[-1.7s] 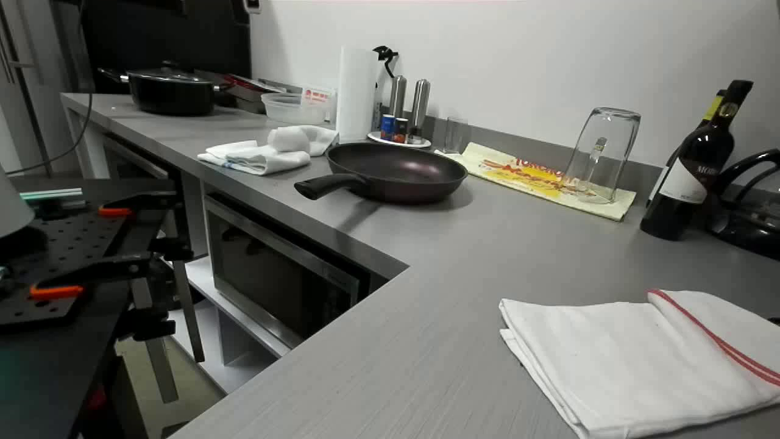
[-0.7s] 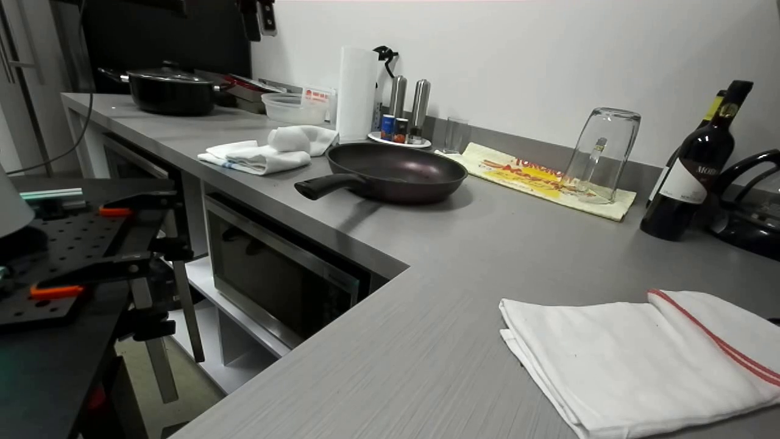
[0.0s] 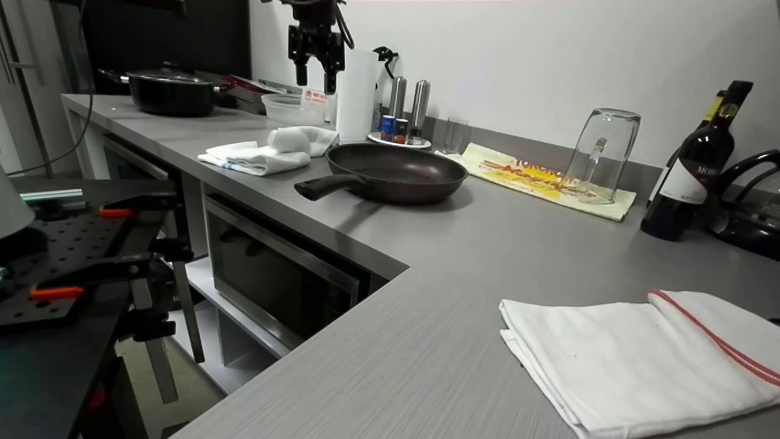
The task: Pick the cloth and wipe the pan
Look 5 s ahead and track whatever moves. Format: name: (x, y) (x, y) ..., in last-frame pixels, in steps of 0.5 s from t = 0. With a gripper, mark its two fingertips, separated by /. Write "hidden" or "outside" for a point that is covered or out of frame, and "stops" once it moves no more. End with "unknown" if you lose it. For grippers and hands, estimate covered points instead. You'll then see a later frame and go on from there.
white cloth with blue markings: (303, 140) (303, 140) (303, 140) (303, 140) (305, 140) (314, 121) (346, 85) (360, 97) (358, 115) (354, 127) (363, 139)
gripper: (329, 95)/(304, 86) (339, 110)/(314, 98) (325, 126)/(301, 112) (317, 145)/(295, 130) (310, 156)/(296, 146) (314, 129)/(309, 126) (346, 88)/(340, 86) (361, 104)/(355, 101) (357, 123)/(353, 118) (348, 134)/(344, 128) (360, 149)/(356, 143)

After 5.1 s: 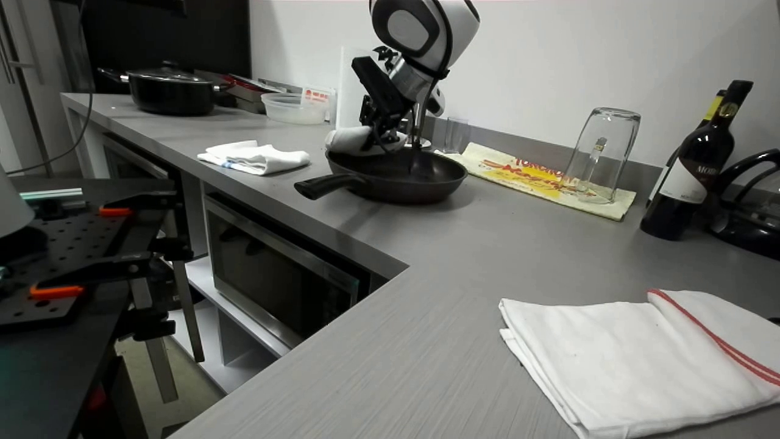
white cloth with blue markings: (364, 140) (363, 149) (367, 155) (376, 162) (410, 170) (433, 155) (428, 124) (376, 96) (332, 104) (315, 119) (309, 131)
gripper: (361, 150)/(357, 144) (355, 158)/(352, 152) (354, 168)/(350, 162) (367, 174)/(362, 169) (413, 192)/(406, 189) (448, 186)/(440, 187) (452, 122)/(444, 125) (378, 98)/(372, 98) (334, 112)/(329, 111) (320, 128)/(315, 126) (314, 137)/(310, 135)

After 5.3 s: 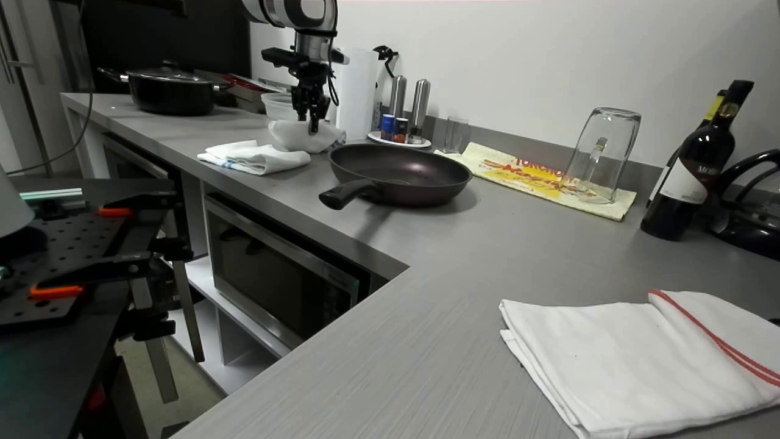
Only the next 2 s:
gripper: (312, 134)/(302, 129) (302, 109)/(283, 101) (287, 86)/(267, 78) (279, 57)/(258, 53) (261, 16)/(235, 15)

